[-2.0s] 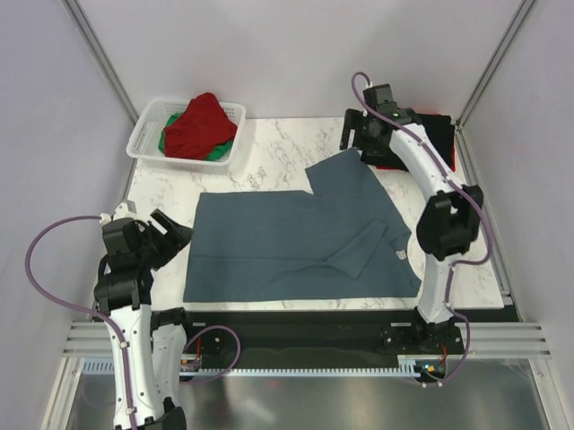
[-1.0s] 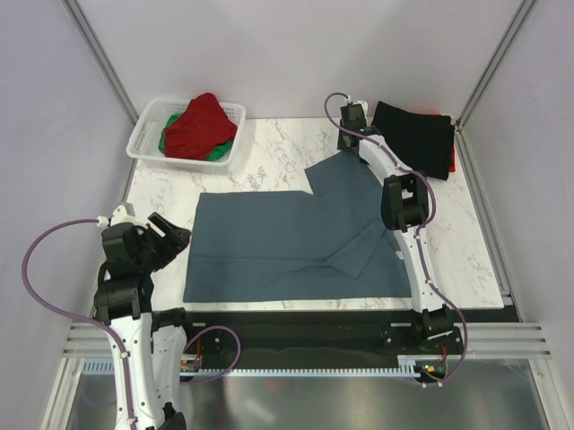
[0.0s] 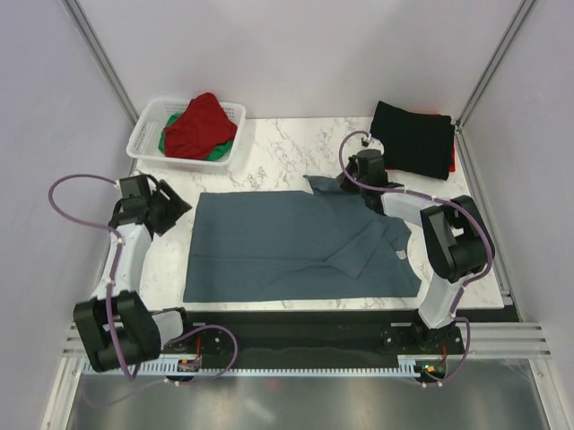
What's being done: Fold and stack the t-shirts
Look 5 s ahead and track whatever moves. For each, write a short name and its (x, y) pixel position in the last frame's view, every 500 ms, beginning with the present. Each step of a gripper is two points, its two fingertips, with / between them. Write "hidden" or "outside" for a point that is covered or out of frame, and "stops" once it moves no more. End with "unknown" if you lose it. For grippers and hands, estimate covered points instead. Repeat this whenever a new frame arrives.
blue-grey t-shirt: (300, 245) (300, 245) (300, 245) (300, 245) (300, 245) (300, 245) (300, 253) (300, 257) (300, 259) (300, 259) (296, 256)
robot's left gripper: (174, 222)/(189, 207) (188, 199)/(200, 188) (199, 193)/(208, 185) (207, 193)/(210, 192) (207, 192)/(207, 192) (199, 181)/(199, 181) (191, 203)/(191, 203) (186, 211)/(186, 211) (176, 211)/(178, 210) (200, 216)/(210, 212) (215, 242)/(225, 238)
robot's right gripper: (339, 178)/(339, 178) (331, 184)/(331, 184) (330, 184)/(330, 184) (332, 185)/(332, 185) (331, 185)/(331, 185) (346, 178)/(346, 178) (370, 207)/(370, 207) (383, 228)/(383, 228) (387, 240)/(390, 241) (373, 241)/(389, 251) (341, 248)/(362, 260)

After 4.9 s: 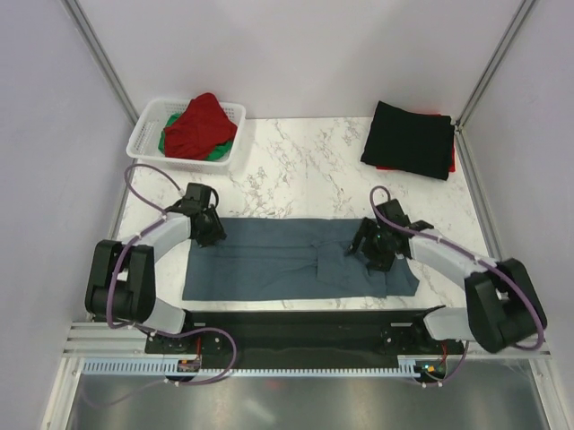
blue-grey t-shirt: (300, 259) (272, 234) (286, 213) (298, 213) (303, 213) stops
robot's left gripper: (215, 243)/(224, 238) (221, 243)/(229, 239) (263, 273)/(270, 269) (299, 289)/(307, 285) (282, 248)/(292, 244) (254, 276)/(264, 272) (249, 288)/(259, 284) (245, 297)/(255, 292) (255, 294)/(256, 294) (261, 297)/(261, 297) (273, 261)/(273, 261)
robot's right gripper: (346, 254)/(367, 266) (301, 193)/(321, 202) (300, 146)/(318, 157) (299, 141)/(317, 148) (317, 125)/(339, 134) (351, 263)/(373, 270) (343, 294)/(358, 298) (342, 294)/(347, 295) (343, 295)/(343, 295) (348, 298)/(348, 298) (349, 266)/(349, 266)

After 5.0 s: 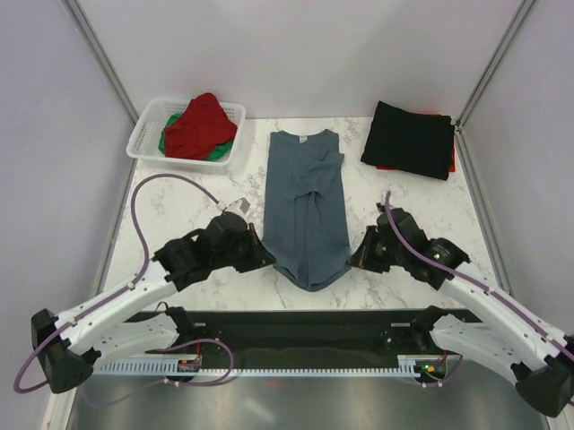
blue-grey t-shirt: (306, 209) (305, 195) (305, 189) (305, 189) (305, 189) (305, 189) (305, 189) (305, 189) (305, 189) (306, 199) (307, 227)
robot's left gripper: (274, 259)/(274, 259) (265, 210)/(265, 210) (269, 195)/(269, 195) (258, 182)/(267, 178) (244, 217)/(254, 212) (246, 245)/(258, 239) (252, 248)/(263, 243) (259, 244)/(264, 241) (263, 243)/(263, 243) (262, 249)/(262, 249) (257, 271)/(257, 271)
robot's right gripper: (349, 262)/(349, 262) (349, 207)/(349, 207) (344, 194)/(344, 194) (334, 165)/(355, 171) (345, 231)/(365, 239) (341, 242)/(356, 249) (340, 242)/(345, 244) (340, 242)/(341, 242) (340, 242)/(340, 242) (347, 251)/(347, 251) (360, 267)/(360, 267)

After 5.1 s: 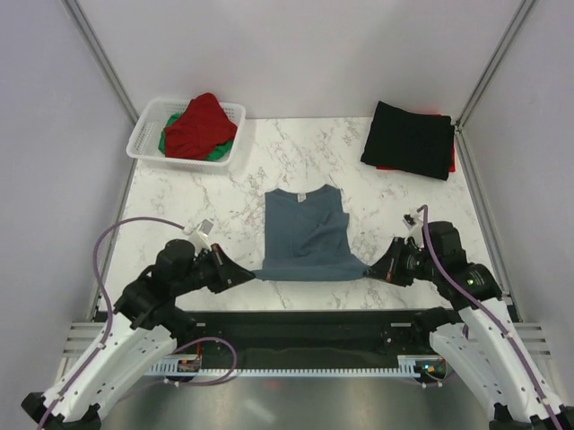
blue-grey t-shirt: (307, 236) (308, 241) (307, 237) (304, 230) (304, 230) (303, 235) (302, 236) (297, 238) (286, 246) (299, 230) (350, 180)
robot's left gripper: (253, 274)/(253, 274) (252, 250)/(252, 250) (253, 204)/(253, 204) (248, 186)/(260, 178) (268, 235)/(278, 230) (267, 261)/(277, 257) (251, 225)/(270, 222) (224, 245)/(244, 244) (220, 248)/(239, 247) (210, 246)/(229, 245) (203, 244)/(223, 242)
robot's right gripper: (366, 273)/(366, 273) (367, 245)/(367, 245) (353, 206)/(353, 206) (334, 179)/(357, 186) (317, 231)/(334, 238) (334, 257)/(351, 262) (343, 229)/(368, 235) (330, 215)/(347, 221) (320, 231)/(320, 231) (329, 201)/(329, 201) (373, 153)/(373, 153)

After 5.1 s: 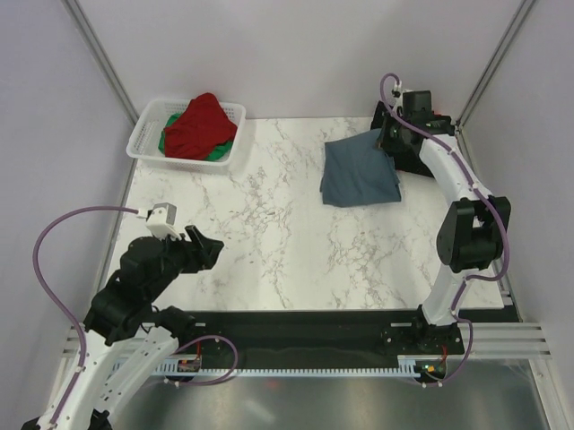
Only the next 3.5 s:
blue-grey t-shirt: (360, 170) (375, 136) (381, 125) (395, 127) (407, 136) (412, 141) stops
robot's right gripper: (377, 146)/(377, 146) (385, 105)/(385, 105) (396, 97)/(396, 97) (414, 99)/(414, 99) (436, 104)/(461, 114) (421, 80)/(449, 92) (289, 201)/(315, 195) (290, 255)/(316, 246)

